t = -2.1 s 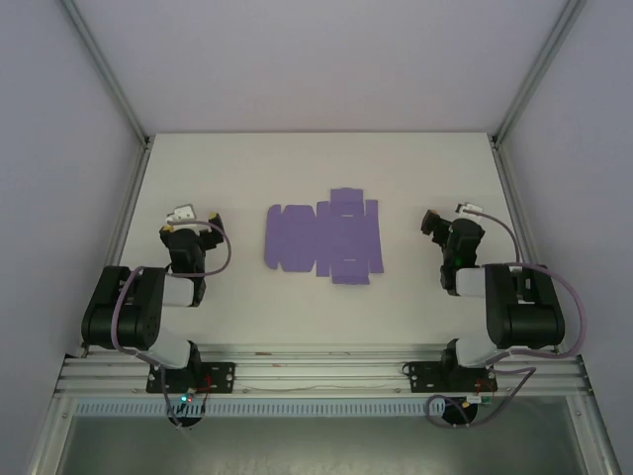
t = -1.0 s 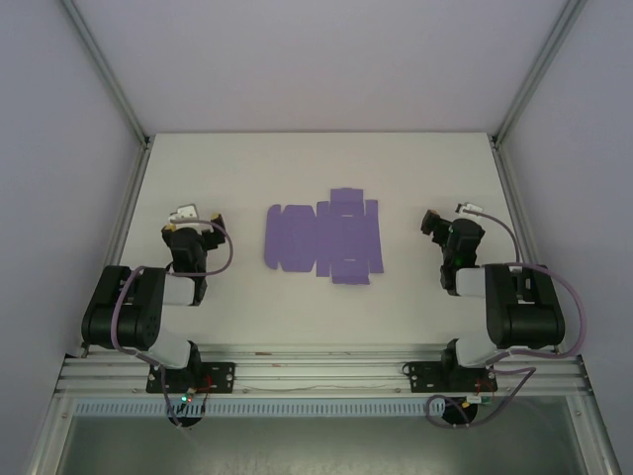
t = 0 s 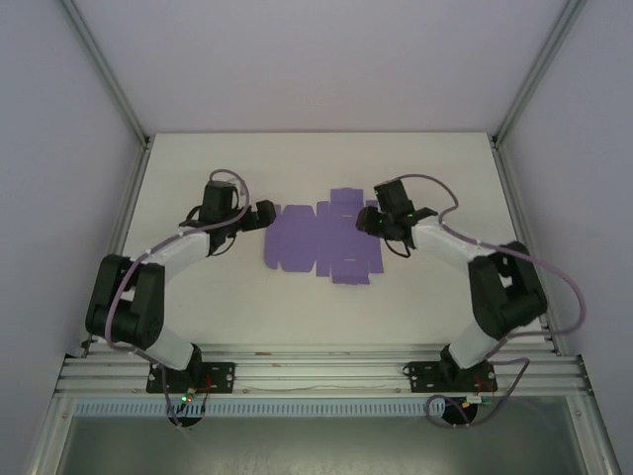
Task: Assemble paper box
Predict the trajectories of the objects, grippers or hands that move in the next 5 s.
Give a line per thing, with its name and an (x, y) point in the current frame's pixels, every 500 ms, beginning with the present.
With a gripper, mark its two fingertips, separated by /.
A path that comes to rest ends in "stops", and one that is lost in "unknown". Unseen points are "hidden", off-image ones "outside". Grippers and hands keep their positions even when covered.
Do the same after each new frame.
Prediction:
purple paper box: (325, 237) (325, 236) (324, 232) (325, 223) (334, 189) (333, 180) (331, 171) (330, 170) (330, 198) (331, 227) (326, 239)
robot's left gripper: (244, 213)/(273, 208) (266, 232)/(290, 227) (278, 233)/(291, 228) (287, 226)/(287, 225) (294, 191)/(294, 191) (284, 178)/(284, 178) (278, 175)/(279, 175) (278, 176)/(278, 176) (264, 184)/(278, 182) (219, 225)/(249, 213) (218, 228)/(249, 216)
robot's right gripper: (357, 219)/(370, 220) (359, 237)/(370, 238) (357, 233)/(368, 234) (357, 231)/(368, 233) (372, 206)/(398, 205) (387, 187)/(396, 185) (388, 182)/(394, 179) (388, 184)/(391, 180) (387, 186)/(388, 185) (371, 223)/(372, 223) (360, 220)/(360, 220)

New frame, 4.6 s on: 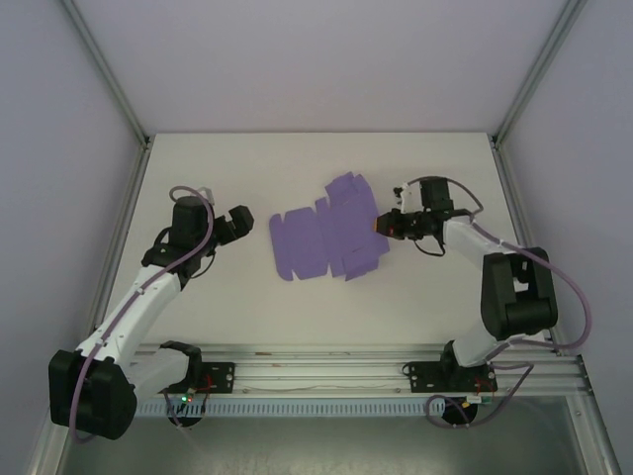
purple paper box: (331, 233) (324, 241) (317, 250) (316, 251) (317, 248) stops
robot's left gripper: (217, 226)/(248, 214) (219, 229)/(250, 217) (233, 228)/(262, 217) (268, 210)/(293, 203) (285, 212)/(305, 208) (295, 210)/(309, 206) (305, 208)/(310, 205) (305, 207)/(311, 203) (256, 225)/(285, 214) (231, 246)/(260, 235) (240, 239)/(268, 232)
robot's right gripper: (370, 224)/(371, 224) (356, 220)/(356, 220) (335, 228)/(335, 227) (329, 213)/(329, 213) (329, 210)/(329, 210) (328, 209)/(328, 209) (328, 210)/(328, 210) (328, 211)/(328, 211) (330, 214)/(330, 214) (338, 211)/(338, 211) (344, 213)/(344, 213)

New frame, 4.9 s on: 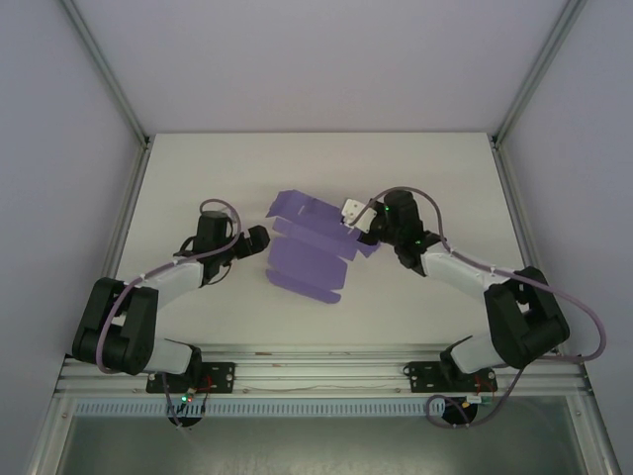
robot's left gripper: (238, 242)/(266, 234) (257, 228)/(280, 226) (275, 229)/(288, 230) (286, 227)/(290, 228) (292, 234)/(292, 234) (277, 230)/(296, 234) (239, 228)/(269, 228) (220, 219)/(250, 209) (233, 206)/(260, 196) (266, 217)/(283, 214) (281, 219)/(295, 221)
robot's right gripper: (345, 212)/(345, 211) (342, 214)/(342, 214) (341, 218)/(341, 217) (340, 222)/(340, 221) (342, 222)/(343, 222) (344, 220)/(344, 220) (339, 213)/(339, 213) (330, 212)/(330, 212) stops

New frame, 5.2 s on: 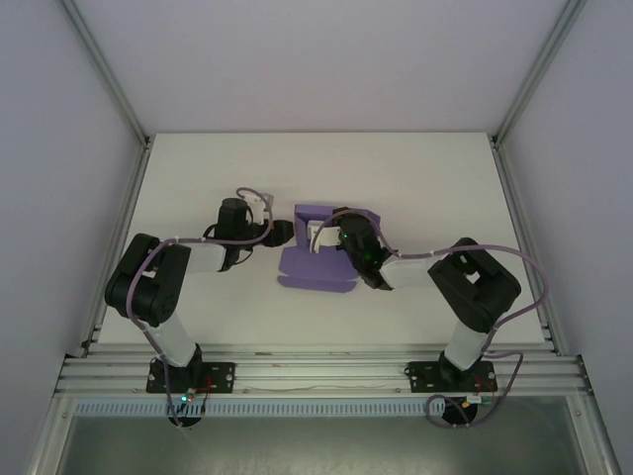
robot's left gripper: (283, 223)/(297, 226) (290, 224)/(302, 228) (296, 222)/(308, 227) (303, 221)/(311, 224) (301, 220)/(312, 225) (300, 225)/(311, 231) (302, 222)/(308, 225) (306, 217)/(311, 219) (279, 226)/(304, 236) (263, 228)/(286, 232) (286, 219)/(299, 223)

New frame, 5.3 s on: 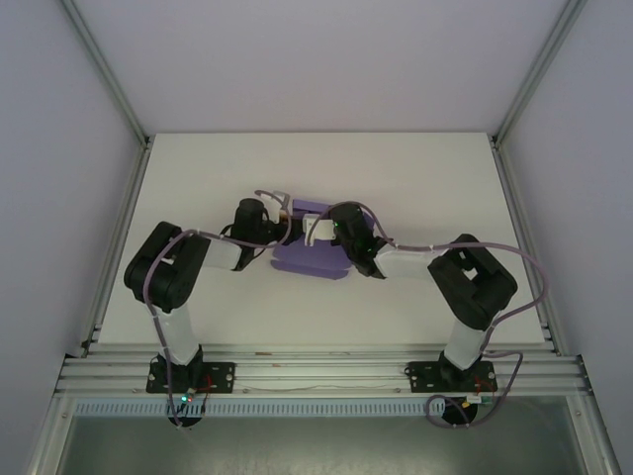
purple paper box: (320, 239) (322, 237) (324, 247) (326, 258) (329, 264) (330, 261) (324, 251) (313, 236) (310, 234) (308, 234) (311, 228)
robot's left gripper: (296, 216)/(307, 221) (301, 211)/(305, 212) (304, 218)/(305, 218) (317, 231)/(318, 232) (321, 233)/(322, 234) (321, 230)/(324, 232) (325, 225)/(325, 225) (297, 212)/(298, 212) (296, 219)/(297, 219) (296, 215)/(297, 215) (294, 202)/(295, 202)
robot's right gripper: (326, 207)/(326, 207) (329, 206)/(329, 206) (326, 238)/(333, 203) (339, 198)/(370, 177) (320, 217)/(343, 204) (318, 220)/(340, 208) (320, 217)/(342, 205) (351, 209)/(378, 198) (345, 227)/(356, 218) (341, 220)/(342, 220) (343, 214)/(344, 213)

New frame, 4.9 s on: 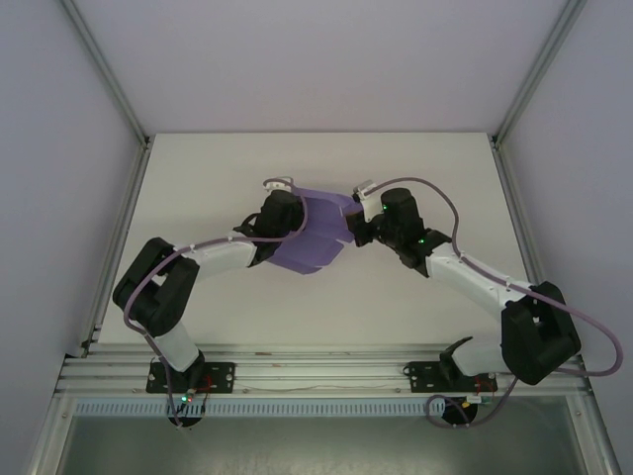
purple paper box: (311, 229) (311, 227) (305, 232) (303, 233) (302, 237) (304, 241) (307, 243) (306, 241) stops
robot's left gripper: (294, 202)/(295, 202) (277, 205)/(291, 206) (277, 206)/(298, 209) (295, 208)/(299, 209) (298, 208)/(304, 211) (295, 208)/(297, 208) (287, 222)/(289, 222) (286, 220)/(287, 220) (280, 219)/(281, 220) stops
robot's right gripper: (343, 214)/(344, 213) (338, 219)/(339, 218) (337, 224)/(337, 223) (334, 230)/(335, 229) (336, 232)/(336, 232) (340, 232)/(345, 222) (351, 220)/(381, 201) (336, 223)/(364, 206) (324, 208)/(356, 195) (347, 225)/(381, 216) (355, 244)/(388, 238)

